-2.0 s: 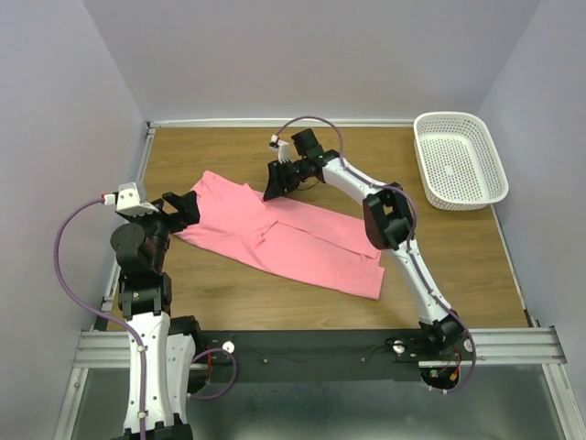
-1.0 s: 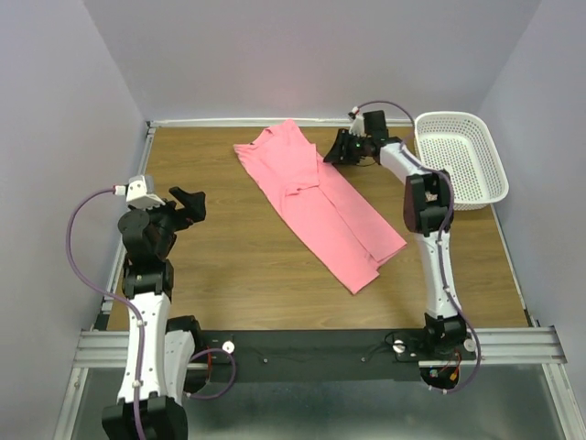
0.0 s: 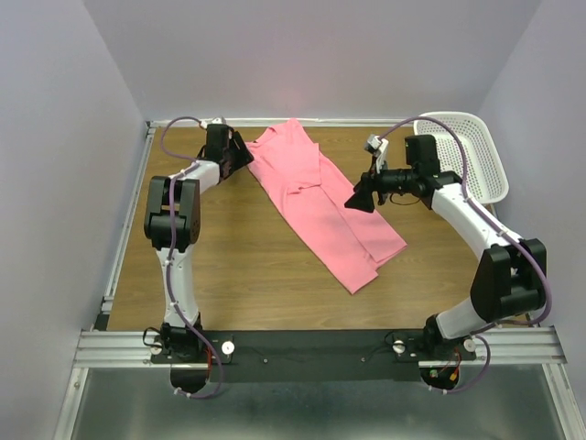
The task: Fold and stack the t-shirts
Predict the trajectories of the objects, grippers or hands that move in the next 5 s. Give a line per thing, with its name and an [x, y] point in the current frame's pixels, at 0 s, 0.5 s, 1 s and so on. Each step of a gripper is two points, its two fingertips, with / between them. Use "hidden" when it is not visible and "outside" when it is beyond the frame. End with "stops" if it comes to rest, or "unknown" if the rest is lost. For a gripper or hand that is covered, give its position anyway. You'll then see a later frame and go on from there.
pink t-shirt: [318, 203] [318, 203] [316, 202] [297, 194] [294, 193] [294, 193] [294, 193] [294, 193] [293, 194] [290, 195] [287, 196]
robot's left gripper: [236, 164]/[251, 157] [240, 154]/[246, 151] [234, 154]/[234, 154] [204, 156]/[215, 148] [262, 132]/[291, 151] [333, 241]/[343, 256] [341, 266]/[349, 279] [338, 266]/[343, 271] [337, 268]/[337, 268] [333, 273]/[333, 273] [331, 278]/[331, 278]
robot's right gripper: [345, 204]/[353, 190] [346, 202]/[354, 187] [346, 202]/[353, 187] [350, 226]/[353, 206] [383, 248]/[378, 222] [387, 235]/[380, 210] [391, 233]/[385, 209] [389, 240]/[383, 217] [377, 246]/[369, 228] [371, 244]/[365, 233] [365, 239]/[365, 239]

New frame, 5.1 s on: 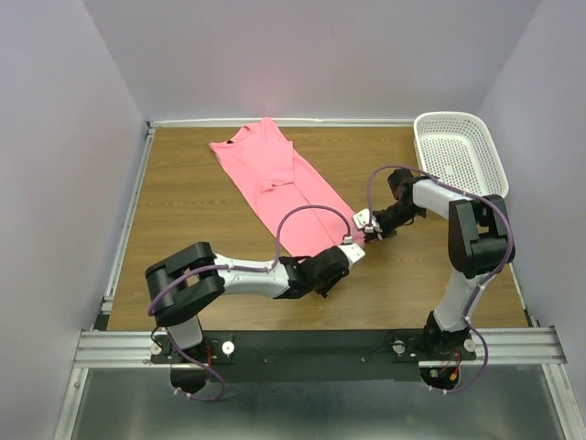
pink t-shirt: [287, 196] [283, 191] [277, 181] [276, 179] [275, 178] [275, 178] [275, 178] [275, 178] [275, 178] [284, 189] [308, 215]
robot's left gripper: [330, 280]/[330, 280] [317, 251]/[317, 251] [281, 207]/[281, 207] [272, 194]/[272, 194] [268, 193]/[268, 193] [266, 194]/[266, 194] [256, 192]/[261, 192] [213, 162]/[236, 160] [203, 176]/[230, 180] [208, 173]/[237, 185] [261, 191]/[280, 222]
robot's right gripper: [364, 241]/[364, 241] [356, 218]/[356, 218] [312, 182]/[312, 182] [306, 169]/[306, 169] [301, 165]/[301, 165] [299, 165]/[299, 165] [296, 163]/[299, 159] [306, 184]/[312, 166] [318, 224]/[310, 204] [314, 210]/[314, 210] [349, 270]/[346, 260]

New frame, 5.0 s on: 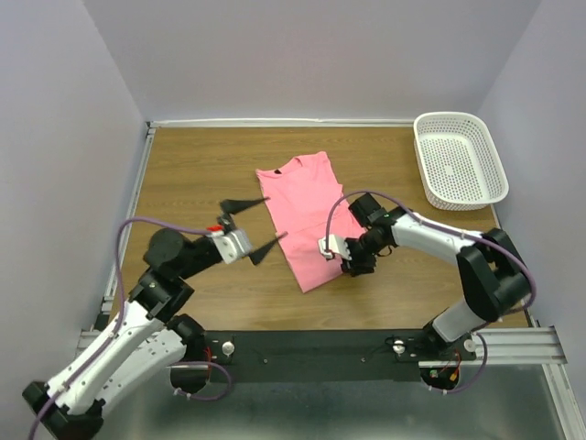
pink t-shirt: [309, 217] [315, 218] [315, 218] [315, 218] [314, 218] [312, 217] [311, 209] [309, 195] [308, 186] [306, 181] [303, 174]
robot's left gripper: [270, 198]/[287, 230] [331, 289]/[329, 301] [321, 288]/[320, 299] [318, 277]/[317, 286] [317, 279]/[317, 287] [317, 278]/[317, 278] [310, 275]/[310, 275] [293, 210]/[293, 210] [276, 175]/[276, 175] [272, 163]/[272, 163] [266, 140]/[272, 148]
robot's right gripper: [352, 274]/[348, 261] [382, 268]/[380, 238] [377, 266]/[372, 239] [372, 268]/[365, 242] [367, 273]/[360, 254] [363, 261]/[361, 255] [361, 253]/[361, 253] [338, 186]/[338, 186] [321, 155]/[321, 155] [317, 148]/[317, 148] [312, 143]/[316, 139]

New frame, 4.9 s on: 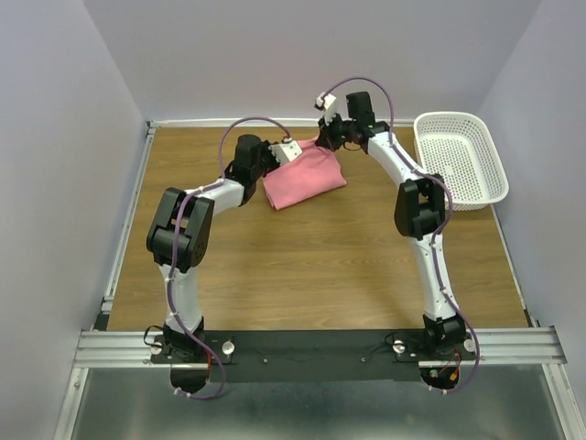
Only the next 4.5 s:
pink t-shirt: [304, 175] [299, 170] [299, 170] [299, 170] [296, 170] [235, 166] [204, 164] [198, 165] stops
robot's left gripper: [270, 152]/[270, 152] [237, 108]/[263, 120] [242, 168]/[264, 169] [258, 186]/[274, 181] [264, 181]/[264, 181] [200, 159]/[200, 159] [172, 167]/[172, 167] [158, 169]/[172, 160] [152, 139]/[177, 132] [178, 176]/[214, 185]
robot's right gripper: [315, 144]/[315, 144] [312, 137]/[329, 130] [325, 163]/[341, 161] [329, 177]/[345, 173] [342, 178]/[359, 170] [346, 185]/[362, 176] [347, 185]/[363, 177] [350, 184]/[366, 174] [378, 182]/[403, 167] [440, 178]/[477, 184]

